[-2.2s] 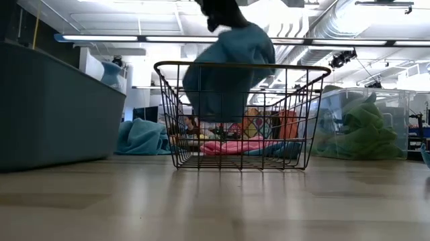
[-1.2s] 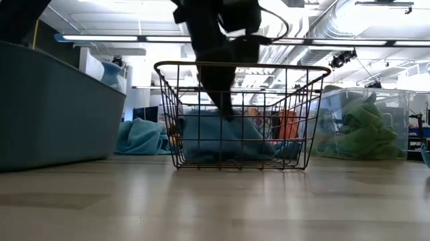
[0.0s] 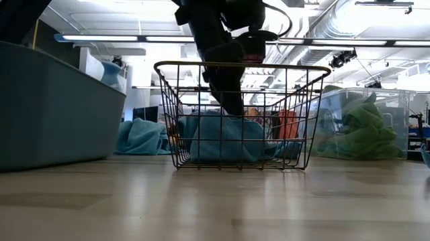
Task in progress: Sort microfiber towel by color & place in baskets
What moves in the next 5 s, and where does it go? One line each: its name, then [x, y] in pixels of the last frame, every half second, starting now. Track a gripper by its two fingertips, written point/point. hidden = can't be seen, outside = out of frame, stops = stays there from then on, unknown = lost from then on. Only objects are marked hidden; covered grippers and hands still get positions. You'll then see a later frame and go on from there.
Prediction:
robot's left gripper: [236, 113]/[238, 109] [236, 96]/[239, 90] [229, 26]/[228, 13] outside outside outside outside outside outside outside outside

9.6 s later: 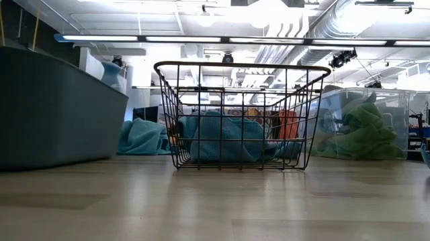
teal microfiber towel: hidden hidden hidden hidden hidden hidden [155, 4] [206, 7] [232, 37] [244, 85] [247, 110]
robot's left gripper: outside outside outside outside outside outside outside outside [244, 6]/[244, 6] [252, 75]/[252, 75] [251, 96]/[252, 96]

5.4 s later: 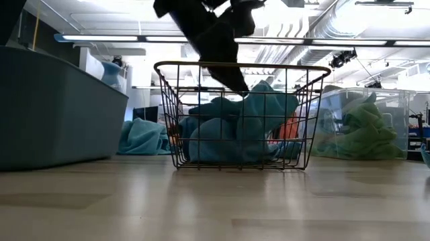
robot's left gripper: [244, 89]/[245, 87] [223, 68]/[224, 62] outside outside outside outside outside outside [189, 20]/[195, 13] [166, 89]/[170, 89] [153, 112]/[156, 115]

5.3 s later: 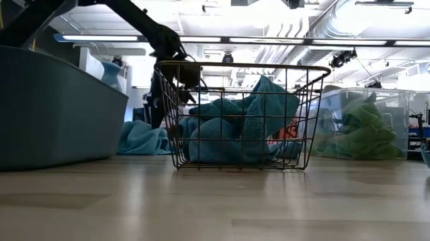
light blue microfiber towel: [142, 139] [152, 115] [161, 91] [170, 65] [180, 30] [187, 2] [182, 2] [182, 2] [189, 2] [202, 2] [221, 5]
robot's left gripper: [150, 121]/[153, 124] [147, 125]/[148, 127] [157, 94]/[157, 94] [165, 29]/[165, 29] outside outside outside outside outside outside outside

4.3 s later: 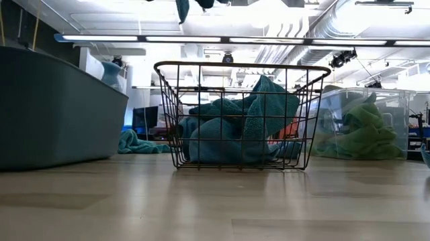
teal microfiber towel: [250, 116] [250, 116] [250, 116] [251, 121] [252, 126] [252, 130] [252, 134] stops
light blue microfiber towel: [196, 1] [211, 3] [236, 7] [240, 45] [244, 83] [239, 108] [235, 121] stops
robot's left gripper: outside outside outside outside [244, 55]/[244, 55] [232, 109]/[232, 109] [230, 132]/[230, 132] [227, 133]/[227, 133] [226, 109]/[226, 104] [218, 56]/[219, 47] outside

